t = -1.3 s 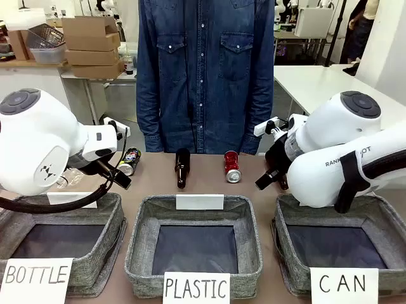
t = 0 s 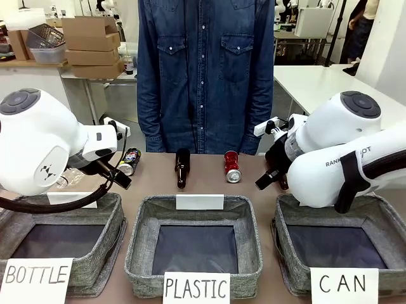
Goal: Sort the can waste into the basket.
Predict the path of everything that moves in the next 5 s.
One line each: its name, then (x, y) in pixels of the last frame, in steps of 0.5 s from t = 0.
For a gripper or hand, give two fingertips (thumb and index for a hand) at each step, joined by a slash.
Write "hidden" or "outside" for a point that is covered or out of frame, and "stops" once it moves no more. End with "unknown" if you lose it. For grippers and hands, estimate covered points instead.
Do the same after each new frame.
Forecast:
brown glass bottle: (183, 167) (183, 167) (183, 167) (183, 167) (183, 167) (183, 167) (183, 167) (183, 164) (186, 109) (186, 52) (127, 119)
hand on the left: outside outside outside outside outside (160, 152)/(154, 154) (184, 153)/(176, 160) (194, 152)/(182, 164) (182, 100)/(179, 112) (173, 52)/(179, 54) (133, 121)/(114, 123)
robot's left gripper: (127, 187)/(106, 174) (123, 181)/(102, 167) (109, 150)/(87, 133) (110, 143)/(108, 141) (22, 90)/(42, 122) (26, 96)/(45, 127) (16, 94)/(37, 126) (81, 120)/(80, 145) (87, 105)/(87, 131) outside outside
robot's right gripper: (279, 172)/(258, 186) (285, 163)/(263, 177) (310, 111)/(281, 127) (314, 125)/(290, 120) (378, 117)/(377, 77) (370, 116)/(370, 74) (378, 117)/(381, 72) stops

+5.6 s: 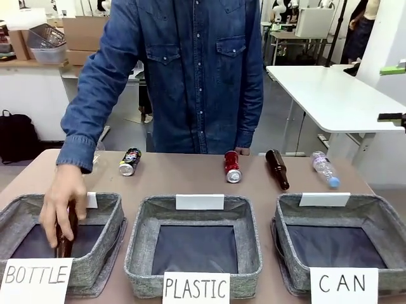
brown glass bottle: (66, 231) (62, 234) (59, 236) (56, 238) (53, 239) stops
brown glass bottle: (277, 168) (277, 168) (277, 168) (277, 168) (277, 168) (277, 168) (277, 168) (256, 139) (230, 95) (202, 43) (191, 38)
black Pepsi can: (129, 161) (129, 161) (129, 161) (129, 161) (129, 161) (129, 161) (129, 161) (129, 161) (129, 161) (122, 158) (85, 142)
hand on the left: (82, 218)/(70, 239) (105, 172)/(91, 177) outside outside outside outside outside outside outside (172, 143)/(166, 146) (178, 96)/(172, 102)
hand on the right: (237, 156)/(241, 160) outside outside outside outside outside (263, 141)/(273, 149) (245, 123)/(250, 138) (228, 89)/(225, 105) (214, 50)/(204, 61) (214, 85)/(210, 95)
robot's left gripper: outside outside outside outside/(15, 110) (89, 122)/(72, 132) (89, 126)/(71, 135) (125, 140)/(105, 145) (140, 155)/(119, 161) (135, 164)/(123, 165) (137, 165)/(127, 166) (135, 160)/(126, 161)

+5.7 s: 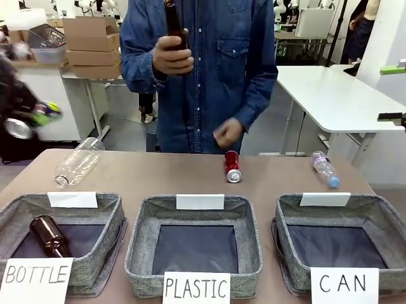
brown glass bottle: (176, 32) (109, 125) (82, 238) (79, 233) stops
black Pepsi can: (34, 119) hidden hidden hidden hidden (91, 132) (214, 165) (289, 201) (325, 214) (318, 209) (334, 205)
large clear plastic bottle: (79, 163) (79, 163) (79, 163) (79, 163) (79, 163) (79, 163) (79, 163) hidden (79, 163) (101, 151) (194, 94)
hand on the left: (187, 31)/(181, 41) (124, 116)/(109, 133) (96, 228)/(74, 243) (110, 198)/(91, 209) (164, 142)/(159, 148) outside outside outside (114, 140)/(98, 144) (117, 144)/(103, 153) (192, 75)/(195, 112)
hand on the right: (214, 134)/(219, 143) (241, 155)/(245, 159) (237, 153)/(241, 157) (235, 154)/(240, 158) outside (225, 156)/(230, 160) (225, 156)/(230, 160) outside outside outside outside
robot's left gripper: (45, 124)/(37, 126) outside outside outside outside (97, 139)/(102, 142) (216, 175)/(214, 169) (298, 219)/(296, 205) (328, 232)/(326, 217) (319, 220)/(316, 207) (335, 224)/(329, 199)
robot's right gripper: (377, 116)/(380, 72) (377, 116)/(380, 72) (377, 116)/(380, 72) (377, 116)/(380, 72) (387, 109)/(391, 63) outside outside outside stops

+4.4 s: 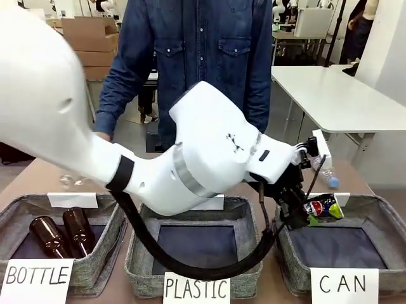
black Pepsi can: (315, 210) (331, 206) (325, 250) (350, 249) stops
large clear plastic bottle: (82, 163) (176, 105) (198, 62) (198, 59) (197, 56) (193, 59) (193, 86) (194, 142) (195, 199) (196, 244) (196, 244)
hand on the left: (101, 158)/(84, 161) (177, 89)/(176, 120) (181, 53)/(214, 75) (179, 52)/(214, 72) (178, 50)/(213, 70) (176, 51)/(210, 73) (176, 66)/(205, 96) (175, 95)/(192, 115) (174, 124)/(179, 134) (174, 146)/(169, 149) outside
robot's left gripper: (317, 224)/(315, 211) (334, 222)/(329, 200) (334, 226)/(327, 194) (329, 226)/(320, 191) (236, 165)/(228, 135) (82, 102)/(64, 98) (16, 119)/(1, 142) outside (5, 106)/outside stops
robot's right gripper: outside outside outside outside outside outside (405, 90)/outside (376, 103)/(384, 52) (377, 103)/(386, 52) (377, 103)/(386, 52) (353, 126)/(343, 87)

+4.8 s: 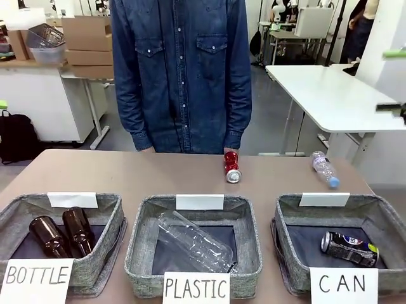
small plastic bottle with blue cap: (324, 168) (324, 168) (324, 168) (327, 169) (329, 170) (279, 133) (220, 67) (215, 77) (223, 164) (229, 244) (228, 244)
hand on the right: outside outside (233, 154)/(239, 158) (277, 163)/(290, 167) (321, 173)/(342, 175) (273, 127)/(296, 136) (228, 64)/(225, 70) (226, 71)/(220, 85) (221, 156)/(238, 174) (213, 225)/(252, 247) (218, 172)/(244, 197)
robot's right gripper: (375, 106)/(382, 57) (312, 140)/(285, 120) (313, 141)/(285, 122) (279, 147)/(249, 139) (285, 150)/(254, 142) (340, 177)/(305, 174) (359, 178)/(321, 174) (357, 178)/(320, 173) (355, 170)/(319, 165) (345, 161)/(311, 153) (336, 154)/(304, 146)

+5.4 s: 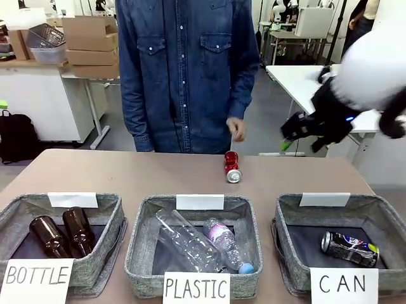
dented red can: (232, 167) (232, 167) (232, 167) (232, 167) (232, 167) (233, 165) (236, 163) (250, 160) (290, 166) (342, 180) (372, 187)
robot's right gripper: (315, 150)/(284, 146) (260, 160)/(234, 160) (250, 165)/(226, 165) (243, 168)/(220, 166) (233, 170)/(228, 169) (235, 170)/(228, 169) (234, 168)/(234, 168) (238, 164)/(238, 164) (309, 164)/(309, 164) (354, 195)/(354, 195) (358, 198)/(343, 194)

